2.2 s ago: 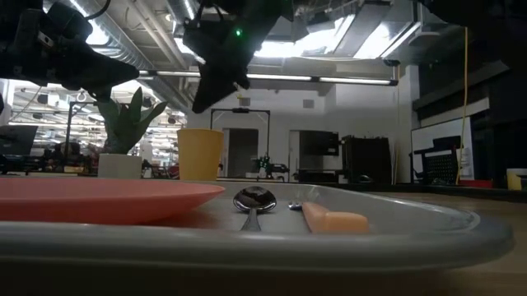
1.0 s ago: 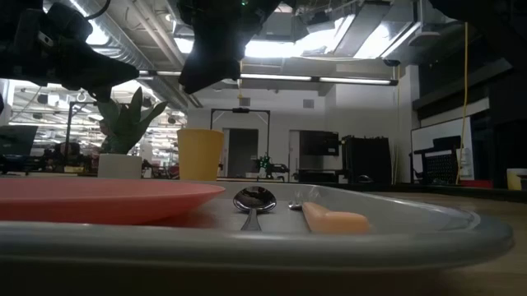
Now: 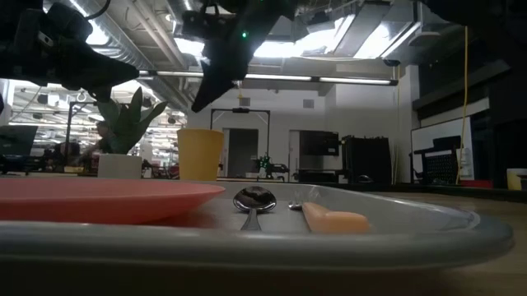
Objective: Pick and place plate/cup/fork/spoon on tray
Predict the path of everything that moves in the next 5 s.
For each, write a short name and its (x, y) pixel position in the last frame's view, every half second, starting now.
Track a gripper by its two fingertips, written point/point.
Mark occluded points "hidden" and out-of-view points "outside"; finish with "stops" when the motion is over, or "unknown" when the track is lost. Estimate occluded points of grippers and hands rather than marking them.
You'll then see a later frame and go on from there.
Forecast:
yellow ribbed cup: (200, 155) (200, 155) (202, 156) (218, 124) (234, 118) (233, 129) (226, 136) (233, 138) (236, 139) (234, 144) (234, 145)
robot's right gripper: (192, 112)/(195, 111) (193, 137)/(194, 134) (196, 149)/(197, 146) (202, 89)/(202, 89) (217, 80)/(217, 80) (217, 112)/(218, 112) (203, 112)/(206, 112) (207, 112)/(210, 113) (211, 113)/(214, 114) (213, 114)/(222, 116) (213, 114)/(222, 116)

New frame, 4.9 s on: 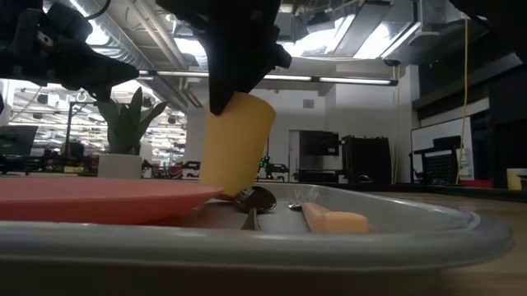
yellow ribbed cup: (236, 145) (230, 148) (229, 150) stops
robot's right gripper: (214, 115)/(222, 116) (201, 109)/(210, 112) (201, 97)/(211, 100) (161, 22)/(174, 35) outside/(161, 16) (177, 67)/(193, 80) (217, 128)/(227, 129) (223, 145)/(231, 144) (226, 144)/(234, 143) (251, 164)/(259, 163) (231, 181)/(239, 181)

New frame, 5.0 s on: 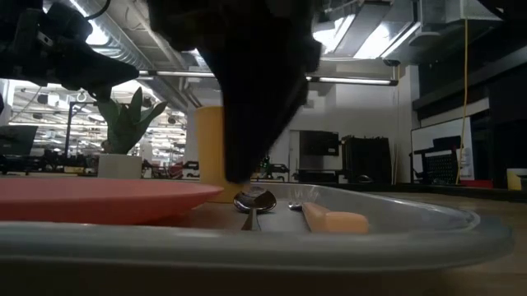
pink plate: (92, 199) (92, 199) (90, 199) (74, 199) (62, 198) stops
robot's right gripper: (231, 181)/(239, 181) (243, 216)/(250, 214) (229, 204)/(238, 203) (198, 195)/(208, 196) (170, 183)/(181, 184) (195, 72)/(207, 85) (255, 58)/(258, 65) (292, 80)/(293, 88) (379, 107)/(377, 113) (416, 82)/(408, 90) (430, 83)/(421, 90)

